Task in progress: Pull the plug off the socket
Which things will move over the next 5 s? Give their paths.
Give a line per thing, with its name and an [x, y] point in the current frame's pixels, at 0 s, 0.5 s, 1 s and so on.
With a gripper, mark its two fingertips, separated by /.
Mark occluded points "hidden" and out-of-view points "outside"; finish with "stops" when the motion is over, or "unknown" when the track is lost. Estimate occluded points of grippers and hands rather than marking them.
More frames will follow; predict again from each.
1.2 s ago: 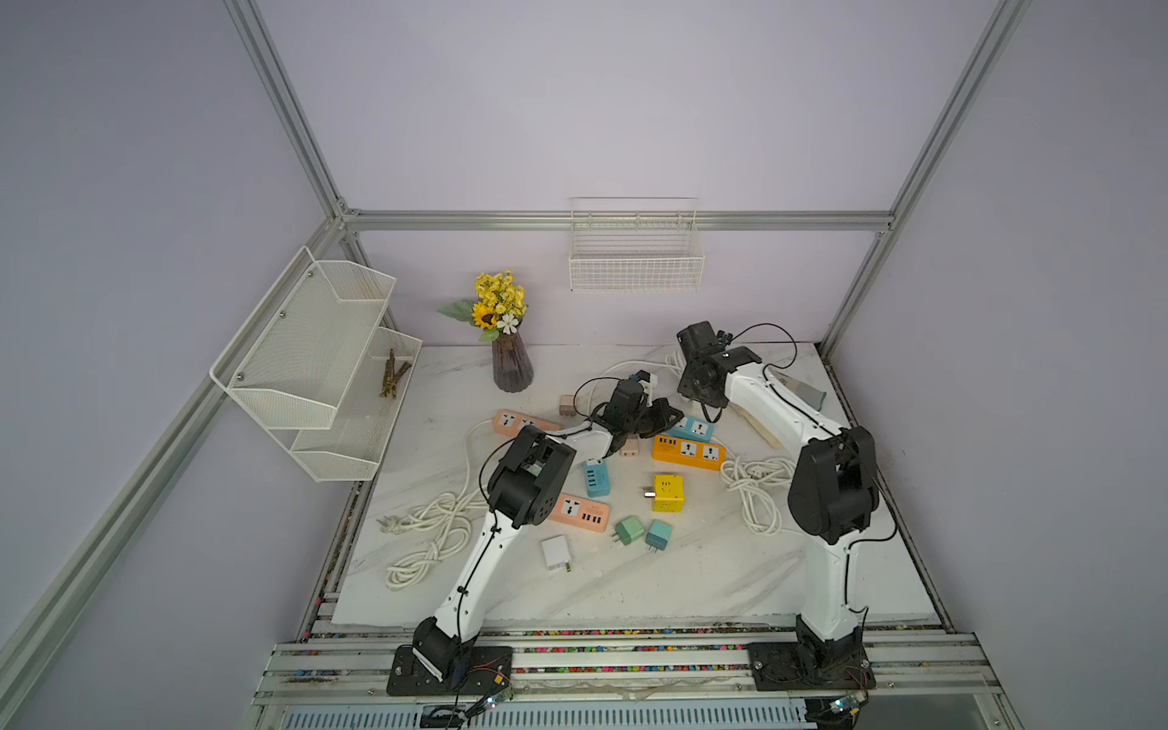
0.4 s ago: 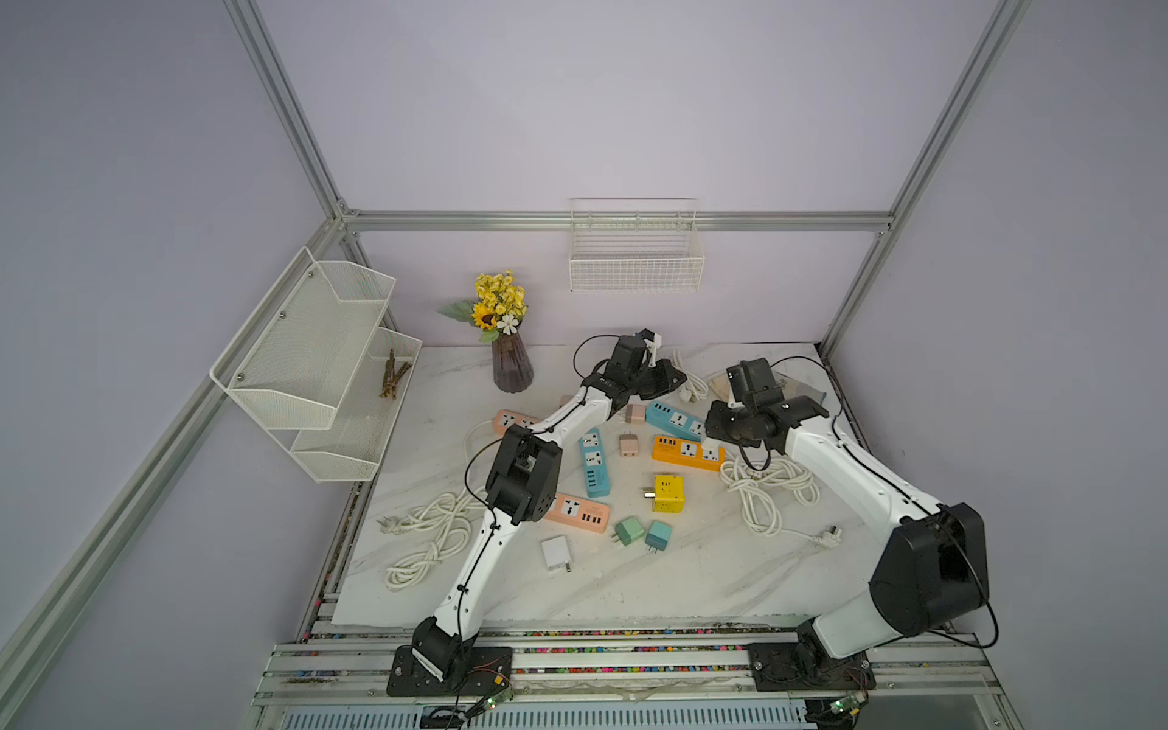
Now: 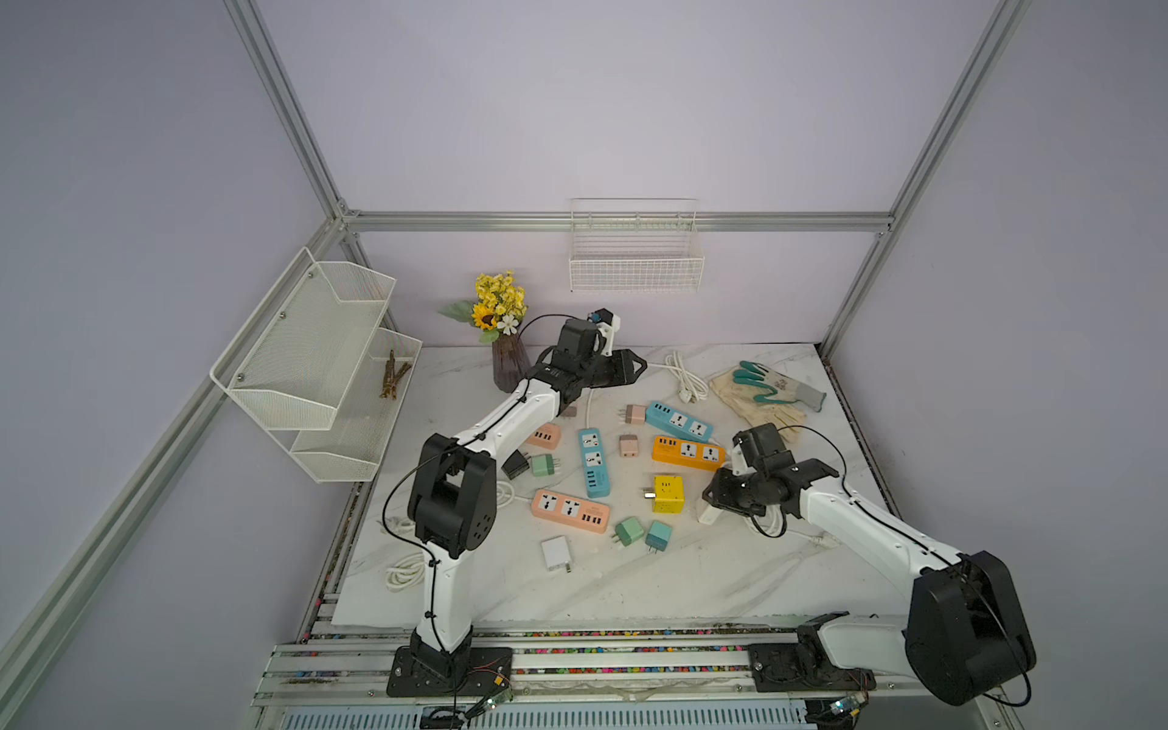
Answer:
robot's left gripper: [634, 366]/[647, 363] [596, 377]/[616, 377] [585, 380]/[607, 381] [546, 392]/[589, 394] [503, 414]/[547, 425] [453, 443]/[497, 445] [455, 449]/[499, 450] [446, 448]/[491, 446] [446, 448]/[491, 445] [446, 447]/[491, 445] [460, 449]/[504, 453]
robot's right gripper: [705, 494]/[719, 499] [689, 509]/[701, 515] [696, 509]/[718, 518] [718, 431]/[763, 445] [734, 396]/[783, 399] [755, 426]/[802, 432] [742, 444]/[786, 447] [743, 435]/[787, 438] stops

